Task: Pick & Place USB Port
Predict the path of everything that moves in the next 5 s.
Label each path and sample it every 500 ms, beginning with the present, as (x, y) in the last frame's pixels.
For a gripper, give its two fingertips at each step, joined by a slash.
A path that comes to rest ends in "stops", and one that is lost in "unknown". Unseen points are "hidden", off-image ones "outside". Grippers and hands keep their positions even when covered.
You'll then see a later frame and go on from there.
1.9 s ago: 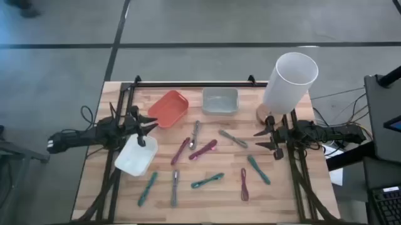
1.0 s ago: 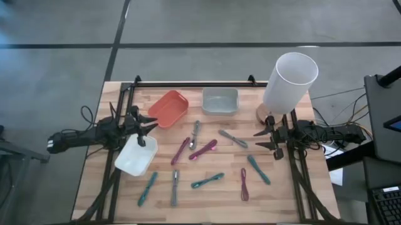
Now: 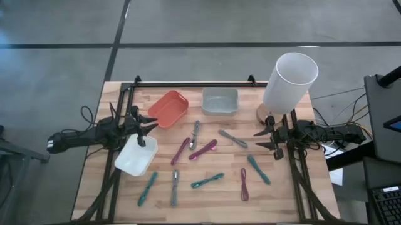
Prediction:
robot's left gripper: (158, 121)/(159, 125) (158, 121)/(159, 125) (158, 121)/(159, 125) (158, 121)/(159, 125) (158, 121)/(159, 125) (158, 121)/(159, 125) (158, 120)/(159, 124) (158, 120)/(159, 124) (157, 118)/(158, 122) (157, 116)/(158, 120) (163, 110)/(164, 115)
robot's right gripper: (255, 143)/(254, 136) (255, 143)/(254, 136) (255, 143)/(254, 136) (255, 143)/(254, 136) (255, 143)/(254, 136) (255, 143)/(254, 136) (255, 143)/(254, 136) (255, 143)/(254, 136) (257, 142)/(255, 135) (260, 135)/(258, 128) (248, 130)/(248, 123)

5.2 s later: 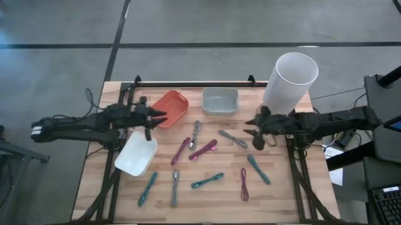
gray bundled cable: (233, 139) (233, 139) hidden (233, 139) (233, 139) (231, 134) (225, 125) (222, 115) (218, 105) (217, 101) (220, 104)
robot's left gripper: (169, 115)/(170, 119) (175, 115)/(176, 120) (177, 118)/(178, 122) stops
robot's right gripper: (243, 131)/(245, 124) (231, 141)/(233, 135) (227, 143)/(229, 137) (227, 138)/(230, 133) (230, 138)/(231, 136) (228, 137)/(228, 137) (214, 117)/(214, 117) (212, 103)/(212, 103) (216, 100)/(216, 100) (218, 98)/(218, 98) (216, 103)/(217, 102)

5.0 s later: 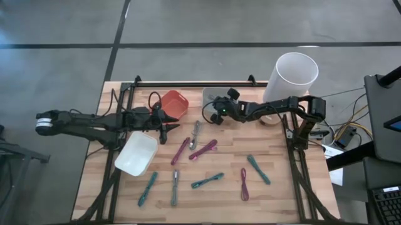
gray bundled cable: (195, 135) (195, 135) (195, 135) (195, 135) (195, 135) (195, 134) (200, 124) (210, 102) (218, 98) (219, 102) (219, 106)
robot's right gripper: (216, 103)/(217, 102) (215, 104)/(217, 101) (204, 115)/(206, 110) (200, 134)/(199, 128) (198, 138)/(197, 132) (196, 135)/(196, 134) (201, 131)/(201, 131) (215, 103)/(215, 103) (223, 102)/(223, 102) (222, 106)/(222, 106) (221, 110)/(221, 110)

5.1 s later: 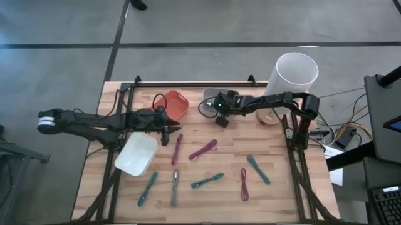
gray bundled cable: (175, 187) (175, 187) (175, 187) (175, 187) (175, 187) (171, 186) (174, 171) (183, 147) (198, 132) (209, 127) (212, 125)
robot's left gripper: (180, 123)/(181, 127) (180, 123)/(181, 127) (182, 128)/(183, 132) (180, 157)/(183, 161) (173, 175)/(177, 177) (173, 176)/(176, 179) (180, 169)/(180, 169) (184, 135)/(185, 136) (203, 126)/(203, 126) (213, 121)/(213, 121) (213, 121)/(213, 121)
robot's right gripper: (221, 109)/(221, 109) (220, 109)/(221, 107) (213, 109)/(215, 104) (209, 110)/(211, 104) (210, 110)/(211, 104) (210, 110)/(211, 105) (209, 112)/(210, 107) (215, 120)/(215, 115) (218, 130)/(217, 125) (213, 130)/(212, 126) (210, 128)/(210, 124)

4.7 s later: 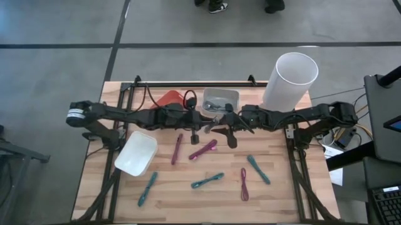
gray bundled cable: (211, 125) (212, 125) (213, 121) (213, 117) hidden hidden hidden hidden (220, 101) stops
robot's left gripper: (213, 121)/(213, 121) (213, 121)/(213, 121) (212, 120)/(213, 122) (207, 114)/(209, 118) (194, 113)/(195, 117) (186, 115)/(187, 118) (186, 114)/(187, 118) (185, 115)/(187, 118) (182, 119)/(184, 122) (184, 126)/(185, 129) (188, 133)/(190, 137)
robot's right gripper: (211, 130)/(211, 126) (210, 127)/(210, 125) (210, 124)/(210, 124) (212, 115)/(212, 114) (215, 102)/(216, 102) (215, 98)/(215, 98) (219, 101)/(220, 100) (219, 102)/(221, 98) (217, 102)/(219, 98) (214, 123)/(214, 120) (216, 133)/(216, 130)

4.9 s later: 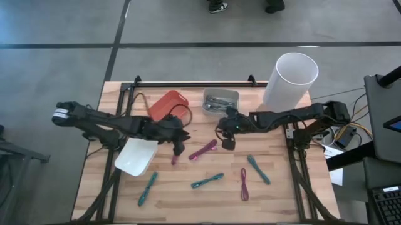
purple bundled cable: (177, 149) (177, 149) (177, 149) (177, 149) (178, 150) (179, 150) hidden hidden (169, 108) (167, 109) (165, 110)
robot's left gripper: (189, 133)/(190, 136) (185, 142)/(187, 145) (180, 145)/(182, 148) (177, 147)/(179, 149) (176, 147)/(178, 149) (176, 148)/(179, 151) (179, 146)/(179, 146) (177, 125)/(177, 125) (173, 112)/(173, 112) (168, 110)/(168, 110) (167, 113)/(167, 113)
robot's right gripper: (217, 131)/(217, 128) (214, 141)/(214, 139) stops

